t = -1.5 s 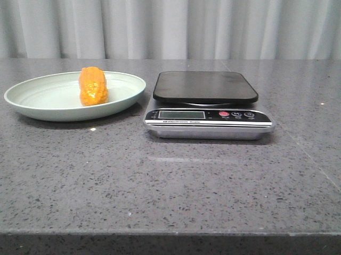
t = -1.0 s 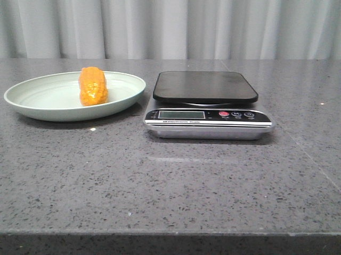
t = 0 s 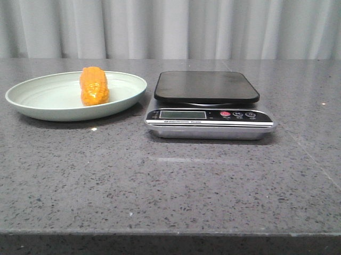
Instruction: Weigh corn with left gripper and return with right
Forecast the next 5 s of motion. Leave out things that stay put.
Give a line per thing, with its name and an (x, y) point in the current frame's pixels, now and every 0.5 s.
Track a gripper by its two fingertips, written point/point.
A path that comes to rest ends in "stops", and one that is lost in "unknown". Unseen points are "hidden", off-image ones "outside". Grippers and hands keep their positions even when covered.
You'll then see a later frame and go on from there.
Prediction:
orange corn cob: (93, 87) (93, 87) (93, 87) (93, 87) (93, 87) (95, 81) (123, 62) (199, 61) (205, 71) stops
left gripper: outside outside outside outside outside (68, 90)/(117, 90) (108, 73)/(144, 72) (180, 74)/(222, 73) (178, 81)/(232, 81) outside outside

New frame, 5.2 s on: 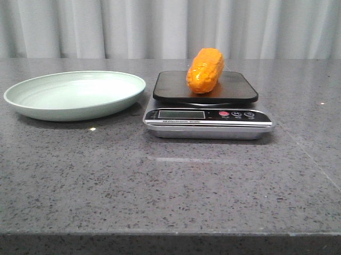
orange corn cob: (205, 71) (205, 71) (205, 71) (205, 71) (205, 71) (205, 71) (205, 71) (205, 71) (204, 71) (160, 49) (107, 45)
right gripper: outside outside outside outside outside outside outside (192, 21)/(248, 28) (186, 61)/(230, 63) (139, 53)/(179, 58) (85, 46)/(125, 54)

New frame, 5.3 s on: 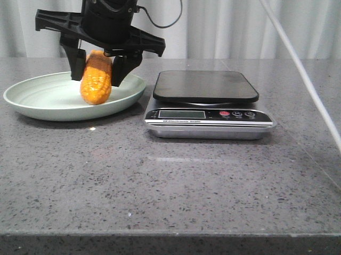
orange corn cob: (97, 78) (73, 87) (67, 89) stops
right gripper: (76, 80)/(115, 86) (64, 25)/(121, 35) outside outside outside outside outside outside outside outside outside

